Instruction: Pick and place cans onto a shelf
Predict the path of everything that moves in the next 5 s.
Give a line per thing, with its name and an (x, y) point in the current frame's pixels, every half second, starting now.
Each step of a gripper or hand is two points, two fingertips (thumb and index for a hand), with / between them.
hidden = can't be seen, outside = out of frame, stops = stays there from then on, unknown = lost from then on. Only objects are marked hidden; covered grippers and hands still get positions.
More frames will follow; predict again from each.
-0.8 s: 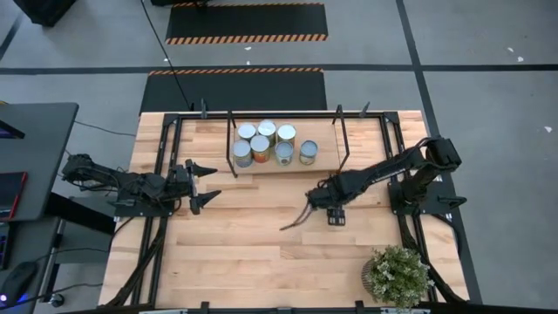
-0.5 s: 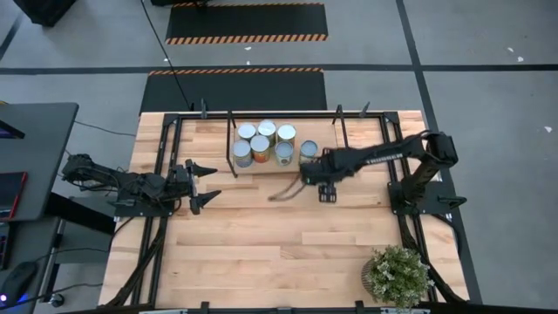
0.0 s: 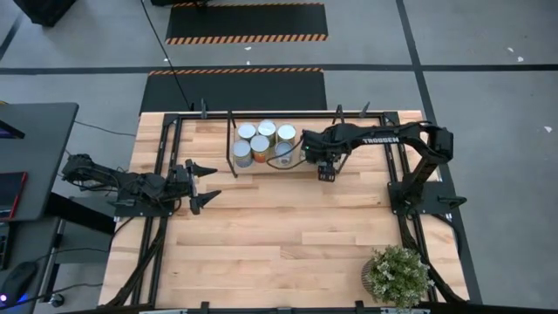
robot's right gripper: (325, 170)/(327, 154) (322, 167)/(325, 149) (321, 163)/(324, 143) (321, 151)/(329, 131) (327, 158)/(333, 139) (334, 165)/(338, 146) (339, 170)/(340, 151) stops

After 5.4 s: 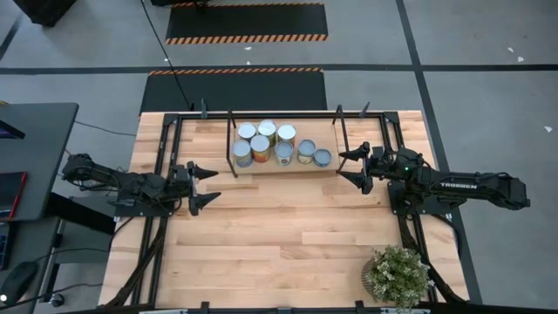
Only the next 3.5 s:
human hand: outside outside outside outside (0, 286)/(9, 276) (0, 270)/(15, 260) (0, 272)/(12, 264) (1, 273)/(18, 264)

